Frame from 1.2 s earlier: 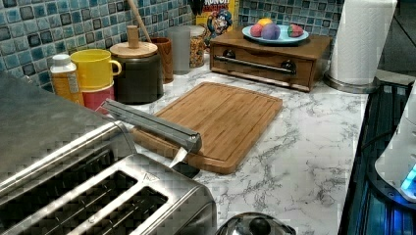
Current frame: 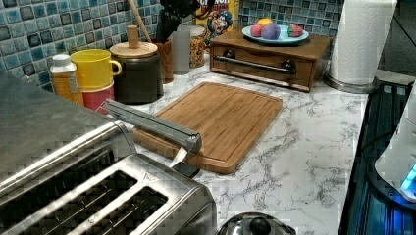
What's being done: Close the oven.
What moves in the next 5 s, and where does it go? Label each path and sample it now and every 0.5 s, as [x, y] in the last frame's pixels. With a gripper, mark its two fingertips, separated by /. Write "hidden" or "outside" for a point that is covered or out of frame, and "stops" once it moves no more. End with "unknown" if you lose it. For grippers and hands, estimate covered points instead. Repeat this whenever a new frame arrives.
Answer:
glass oven door with metal handle: [138, 136] [138, 136] [138, 136] [138, 136] [138, 136] [138, 136] [138, 136] [136, 133] [132, 127] [132, 127] [127, 124]
black robot gripper: [162, 42]/[159, 40] [171, 69]/[167, 67] [174, 101]/[171, 99] [169, 110]/[165, 108] [163, 120]/[159, 117] [161, 123]/[157, 120] [161, 123]/[157, 120] [158, 118]/[154, 115] [153, 108]/[150, 106] [152, 107]/[148, 105] [144, 102]/[140, 100]

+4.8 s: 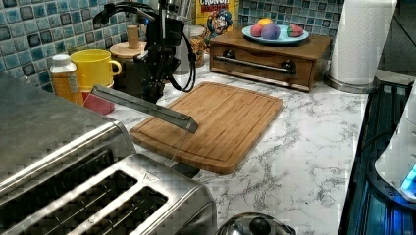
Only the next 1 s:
glass oven door with metal handle: [131, 127] [120, 120] [86, 117]
black robot gripper: [151, 106]/[147, 105] [133, 95]/[129, 93] [86, 90]/[83, 88]

